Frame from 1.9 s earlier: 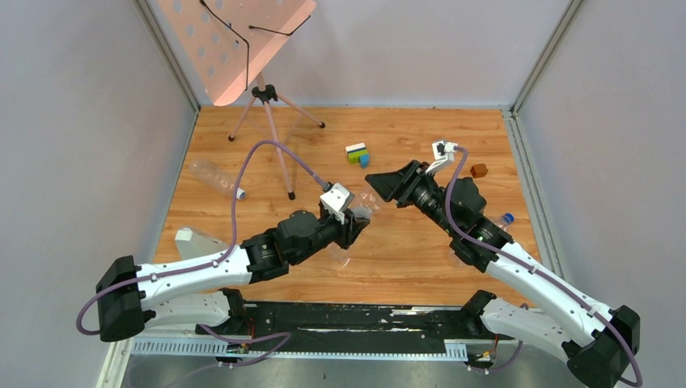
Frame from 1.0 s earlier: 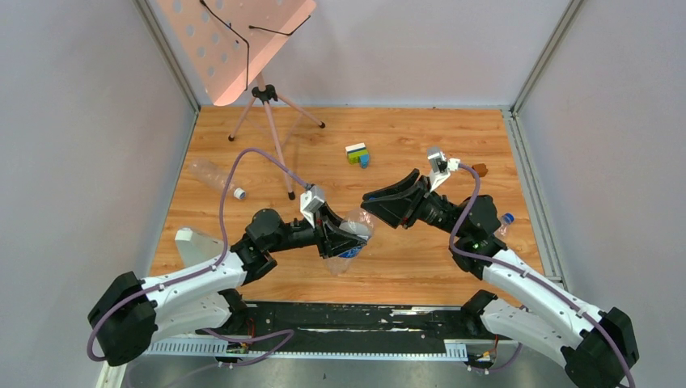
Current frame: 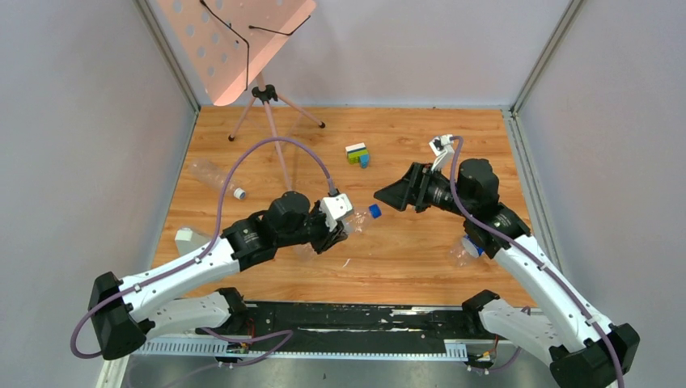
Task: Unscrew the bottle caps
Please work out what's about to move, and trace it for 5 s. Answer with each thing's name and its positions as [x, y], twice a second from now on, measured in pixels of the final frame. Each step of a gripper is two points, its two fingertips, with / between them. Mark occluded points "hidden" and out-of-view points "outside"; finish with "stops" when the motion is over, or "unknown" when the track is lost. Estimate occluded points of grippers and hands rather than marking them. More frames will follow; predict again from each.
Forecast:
clear plastic bottle with blue label: [338, 232] [327, 233] [326, 235] [326, 236] [331, 240] [335, 248] [334, 241] [328, 228] stops
blue bottle cap: [374, 211] [366, 218] [366, 221] [368, 222] [371, 227] [373, 232] [371, 219] [362, 201] [358, 198] [363, 204] [363, 207]
robot's left gripper: [341, 226]/[346, 234] [332, 226]/[335, 236] [333, 228]/[336, 237] [332, 229]/[335, 239] [340, 234]/[342, 242] [345, 250]/[345, 258] [344, 241]/[345, 248] [334, 223]/[338, 231] stops
robot's right gripper: [375, 194]/[389, 192] [369, 216]/[378, 217] [365, 219]/[370, 219] [365, 221]/[368, 221] [369, 225]/[371, 219] [373, 237]/[372, 225] [377, 239]/[383, 204] [380, 206]/[381, 205] [370, 200]/[382, 199] [363, 205]/[369, 207] [362, 206]/[368, 207]

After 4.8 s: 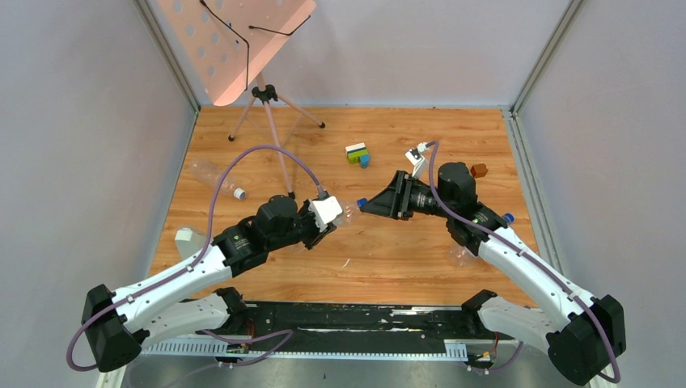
clear plastic bottle with blue label: [325, 225] [327, 232] [330, 240] [333, 244] [334, 239] [331, 236] [328, 235] [329, 237] [330, 236] [328, 228] [327, 227]
blue bottle cap: [362, 204] [365, 213] [369, 222] [371, 228] [374, 224] [370, 221] [367, 219] [367, 219] [365, 212] [362, 203] [364, 207]
robot's left gripper: [331, 218]/[336, 227] [332, 220]/[337, 229] [340, 234]/[342, 244] [344, 243]/[345, 252] [344, 235]/[347, 244] [335, 230]/[339, 239] [335, 230]/[339, 239] [337, 234]/[341, 242] [344, 234]/[347, 243] [332, 224]/[337, 232] [333, 221]/[338, 230]
robot's right gripper: [362, 207]/[368, 208] [363, 206]/[367, 207] [368, 222]/[370, 216] [372, 227]/[378, 206] [367, 210]/[378, 209] [365, 212]/[373, 214] [365, 215]/[369, 216] [366, 220]/[369, 217] [369, 223]/[374, 210] [377, 209]/[388, 202] [366, 203]/[374, 205]

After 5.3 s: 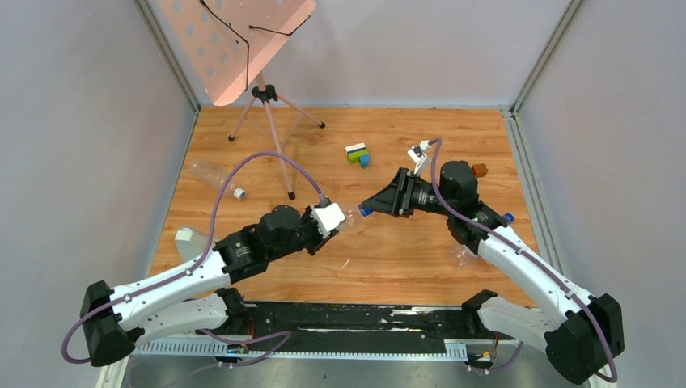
clear plastic bottle with blue label: [327, 228] [328, 233] [332, 244] [332, 239] [329, 229] [327, 230] [327, 233] [329, 234] [331, 236] [331, 233] [326, 229]
robot's left gripper: [333, 222]/[338, 231] [334, 228]/[339, 236] [343, 244]/[344, 252] [342, 230]/[345, 238] [337, 223]/[342, 232] [334, 224]/[339, 233] [335, 227]/[340, 235] [346, 236]/[349, 244] [345, 239]/[347, 247] [341, 229]/[344, 238] [332, 223]/[337, 231]
robot's right gripper: [363, 203]/[368, 205] [364, 212]/[367, 210] [366, 221]/[367, 214] [373, 223]/[379, 207] [368, 205]/[377, 203] [365, 206]/[372, 207] [363, 211]/[367, 211] [369, 216]/[372, 210] [374, 217]/[385, 204] [372, 206]/[383, 204] [363, 204]/[370, 205]

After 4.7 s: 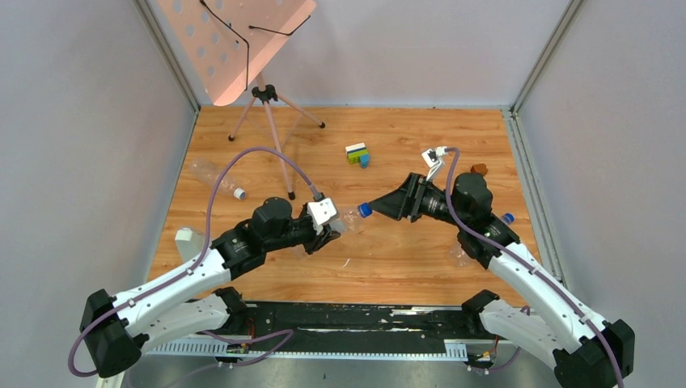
clear plastic bottle with blue label: [329, 230] [325, 229] [325, 230] [325, 231] [327, 236] [333, 244] [332, 236] [328, 229] [327, 232] [328, 233] [332, 242]
robot's left gripper: [336, 226]/[340, 234] [331, 223]/[336, 231] [331, 224]/[336, 233] [332, 225]/[336, 234] [334, 229]/[338, 238] [345, 246]/[346, 253] [341, 236]/[343, 243] [335, 226]/[340, 234] [333, 226]/[338, 234] [333, 226]/[338, 235] [339, 234]/[343, 242]
robot's right gripper: [369, 204]/[378, 203] [361, 207]/[366, 209] [360, 206]/[367, 208] [360, 204]/[364, 205] [362, 210]/[365, 209] [370, 224]/[371, 217] [376, 228]/[381, 213] [367, 212]/[376, 210] [364, 208]/[372, 209] [362, 209]/[365, 210] [366, 217]/[368, 213]

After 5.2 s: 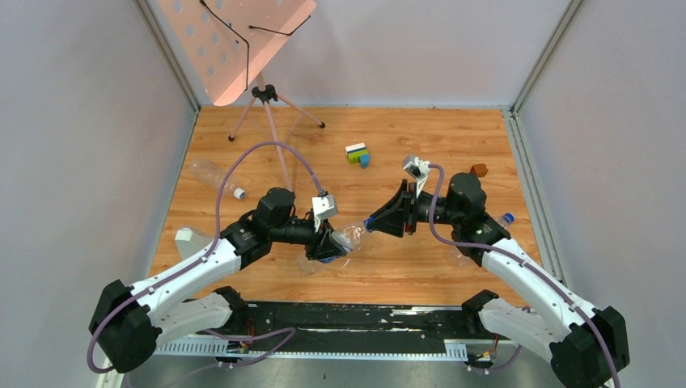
clear plastic bottle with blue label: [334, 247] [333, 241] [323, 228] [326, 229] [327, 231] [328, 231] [330, 236] [332, 238] [328, 230] stops
blue bottle cap: [370, 224] [367, 217] [356, 202] [362, 209] [366, 212] [367, 213] [367, 215] [366, 213] [363, 207] [363, 210] [367, 215]
robot's left gripper: [344, 244]/[346, 252] [343, 240]/[345, 247] [327, 220]/[332, 228] [330, 221]/[335, 230] [332, 221]/[337, 230] [332, 221]/[337, 230] [340, 229]/[344, 238] [343, 238]/[345, 246] [338, 227]/[342, 236] [330, 219]/[335, 228] [332, 221]/[337, 229]
robot's right gripper: [367, 224]/[369, 217] [371, 229]/[375, 212] [380, 198]/[390, 198] [368, 201]/[376, 204] [365, 204]/[371, 207] [364, 207]/[368, 208] [367, 211]/[370, 207] [369, 218]/[375, 206] [371, 203]/[380, 201] [364, 205]/[373, 208] [364, 209]/[367, 210]

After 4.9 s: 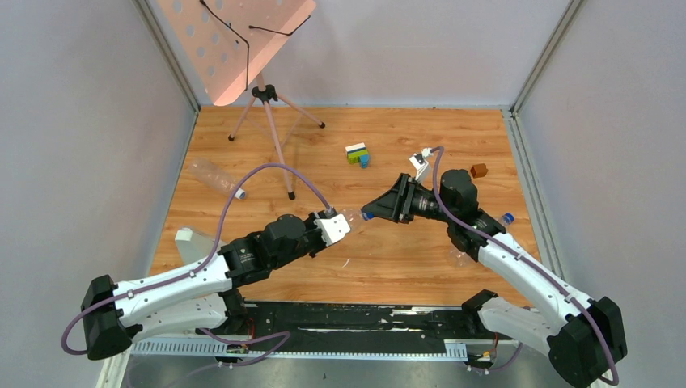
clear plastic bottle with blue label: [328, 232] [328, 234] [333, 235] [333, 235] [332, 236] [328, 235] [318, 230] [308, 226] [304, 224] [307, 225] [312, 224]
blue bottle cap: [367, 214] [368, 215] [371, 214] hidden hidden hidden hidden hidden [355, 194] stops
robot's left gripper: [332, 221]/[337, 230] [333, 223]/[338, 232] [344, 230]/[347, 239] [350, 238]/[351, 246] [347, 241]/[348, 248] [331, 225]/[336, 232] [311, 216]/[318, 222] [308, 216]/[315, 221] [311, 217]/[317, 223] [312, 217]/[319, 223] [321, 218]/[327, 224]
robot's right gripper: [363, 207]/[369, 210] [364, 210]/[368, 211] [370, 212]/[373, 208] [375, 217]/[378, 211] [382, 212]/[385, 205] [382, 201]/[389, 202] [367, 193]/[374, 195] [357, 192]/[364, 194] [354, 190]/[368, 192] [363, 185]/[376, 188] [359, 196]/[367, 191]

